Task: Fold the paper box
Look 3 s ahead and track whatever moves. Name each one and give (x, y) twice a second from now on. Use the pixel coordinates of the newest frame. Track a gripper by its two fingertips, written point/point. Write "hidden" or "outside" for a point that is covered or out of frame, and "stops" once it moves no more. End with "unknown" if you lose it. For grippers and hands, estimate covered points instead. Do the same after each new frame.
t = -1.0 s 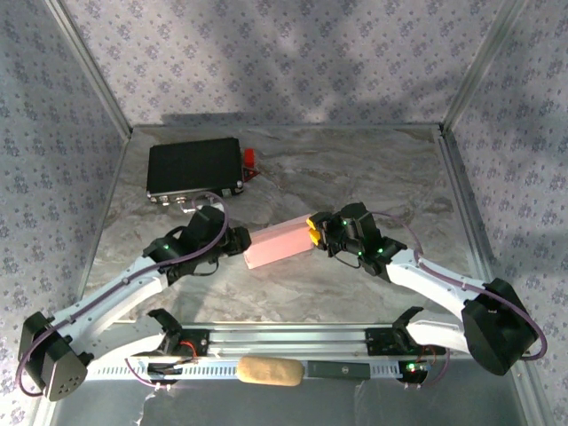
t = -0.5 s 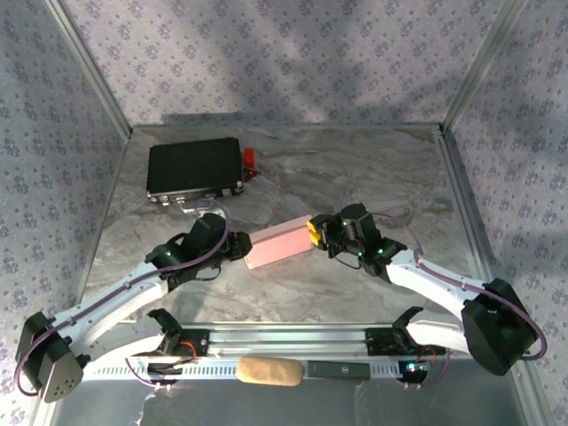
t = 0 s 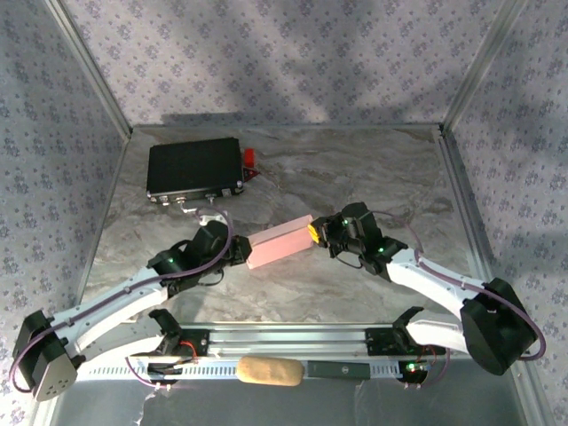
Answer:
pink paper box: (280, 242) (305, 245) stops
robot's left gripper: (245, 247)/(249, 246) (268, 271)/(274, 272) (223, 231)/(251, 223) (149, 236)/(184, 227) (157, 222)/(189, 219) (159, 211)/(189, 208) (155, 206)/(186, 201)
robot's right gripper: (310, 229)/(311, 231) (345, 259)/(349, 266) (363, 215)/(387, 235) (384, 216)/(416, 223) (387, 206)/(418, 211) (387, 199)/(418, 204) (387, 200)/(418, 205)

